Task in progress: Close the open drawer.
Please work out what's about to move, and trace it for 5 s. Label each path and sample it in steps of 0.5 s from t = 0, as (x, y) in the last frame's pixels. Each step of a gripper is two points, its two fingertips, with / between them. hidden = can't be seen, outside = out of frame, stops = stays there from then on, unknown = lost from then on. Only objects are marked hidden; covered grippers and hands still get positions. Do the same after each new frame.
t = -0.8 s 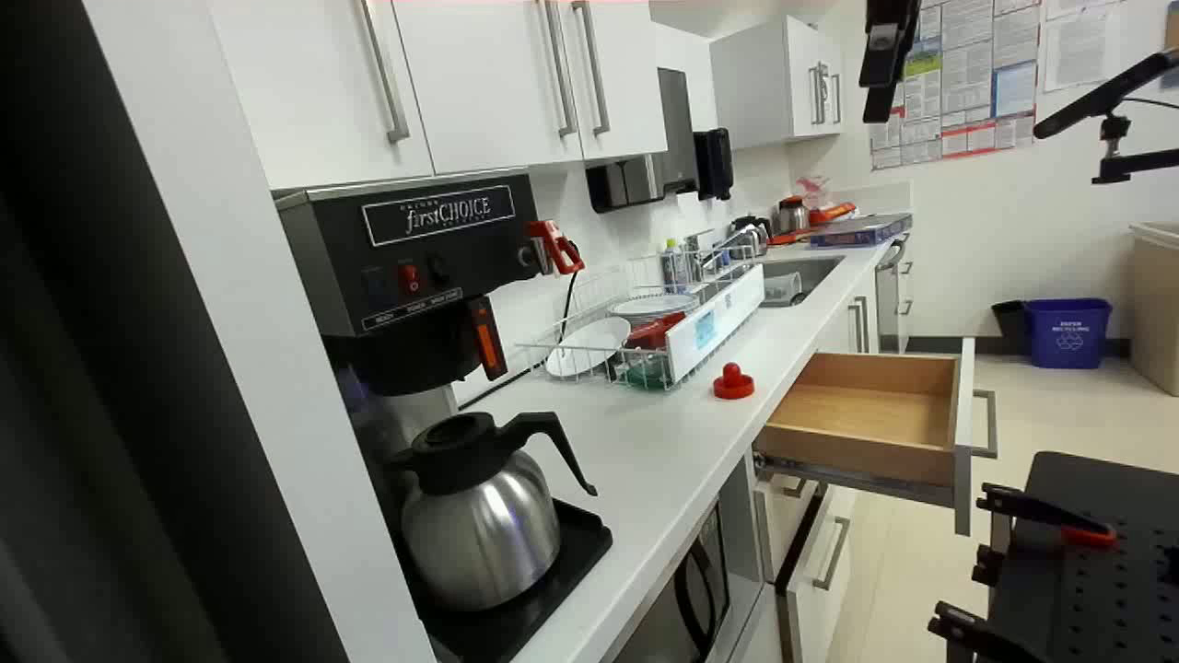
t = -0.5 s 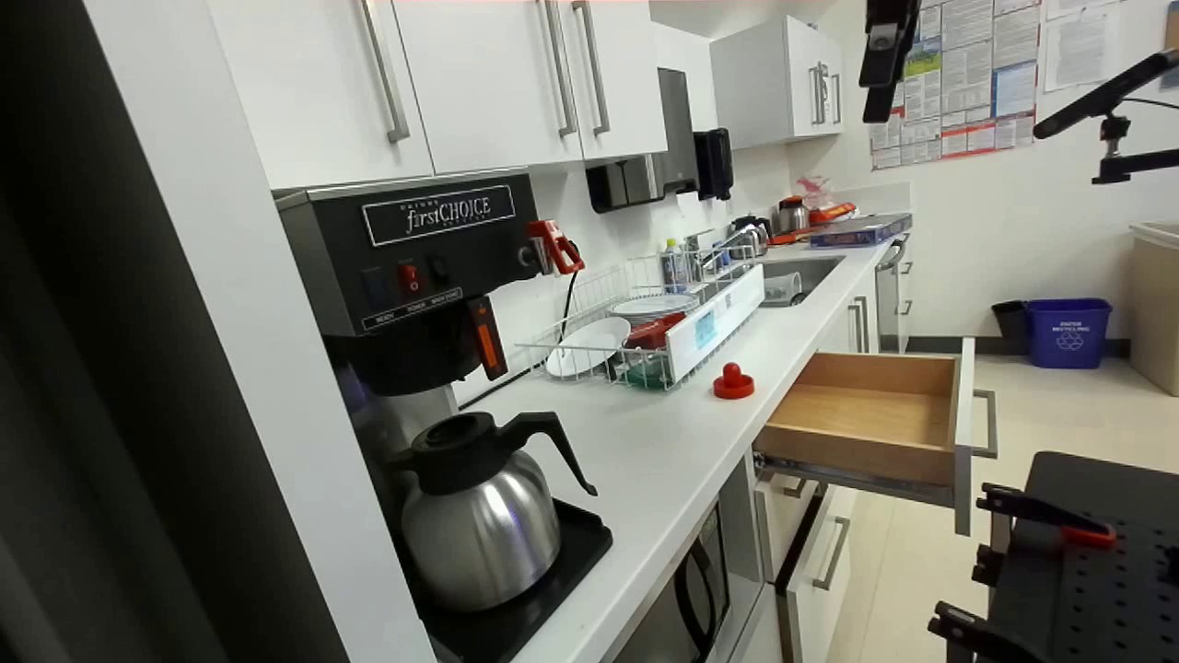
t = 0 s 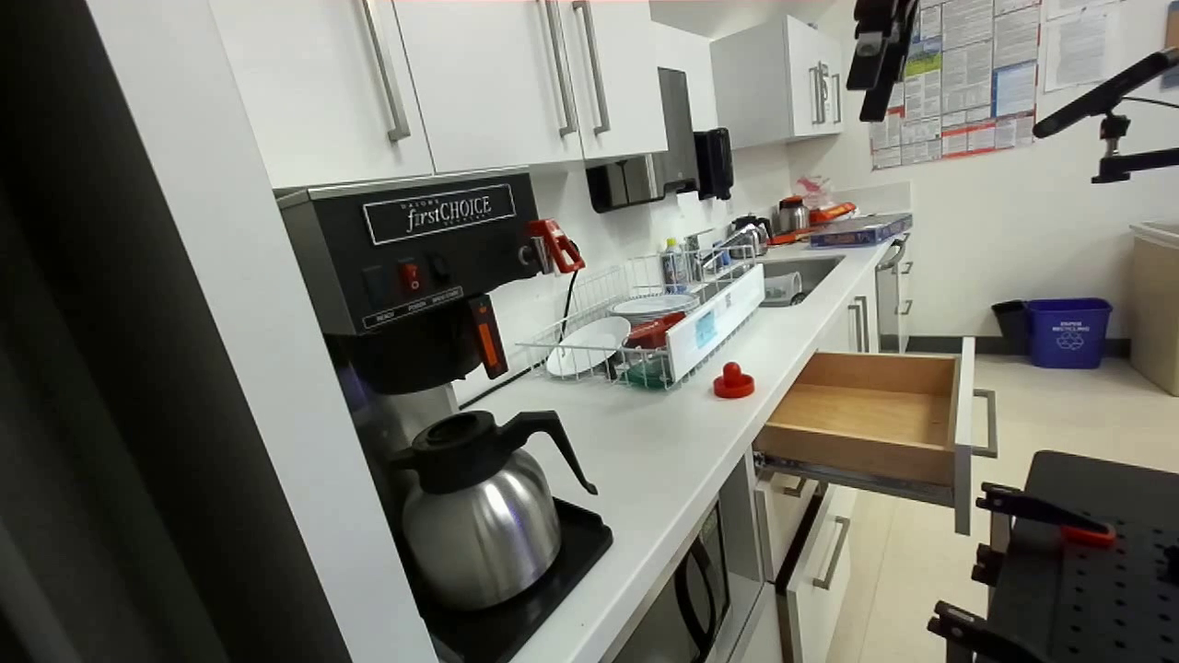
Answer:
wooden drawer with white front: (870, 422) (870, 422) (870, 422) (870, 422) (870, 422) (870, 422) (870, 422) (870, 422) (869, 422) (849, 420) (808, 415)
gripper: (868, 122)/(860, 92) (933, 190)/(898, 179) (1024, 278)/(969, 272) (1036, 293)/(977, 289) (1050, 316)/(988, 306) (1047, 353)/(1017, 346) (1037, 372)/(1037, 372) (1035, 420)/(1034, 420) (1004, 412)/(1003, 412) (957, 405)/(956, 404) (896, 401)/(895, 401)

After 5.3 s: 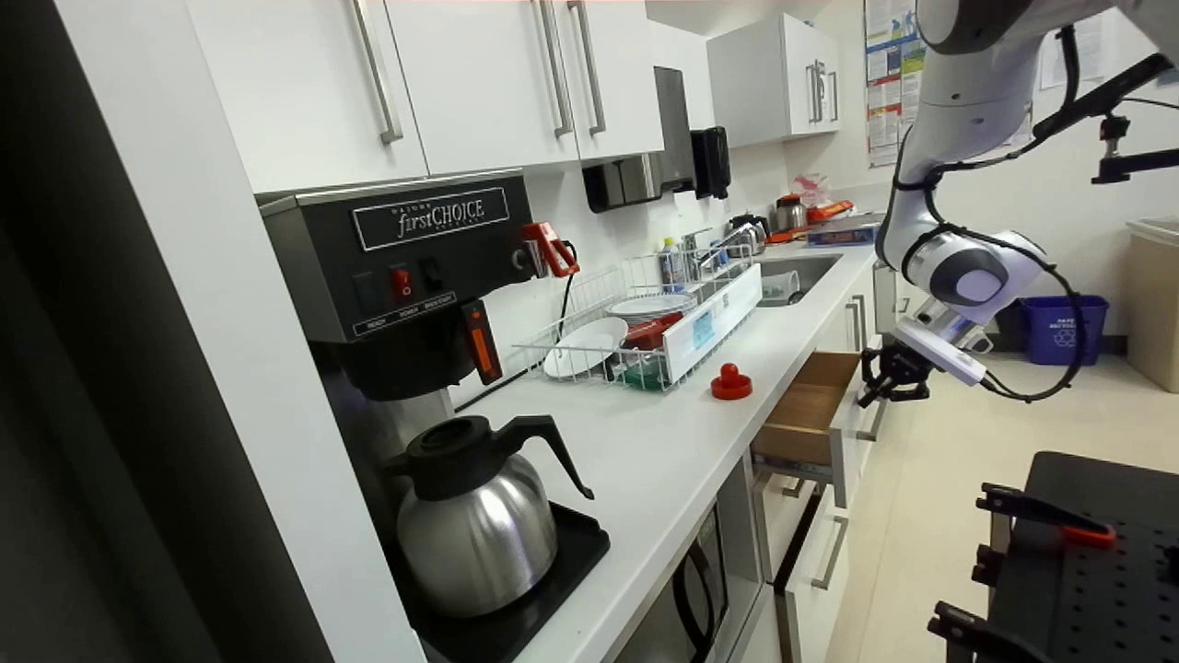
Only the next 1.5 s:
wooden drawer with white front: (785, 413) (747, 408) stops
gripper: (863, 407)/(863, 406) (817, 403)/(816, 402) (823, 386)/(822, 386) (880, 346)/(880, 345)

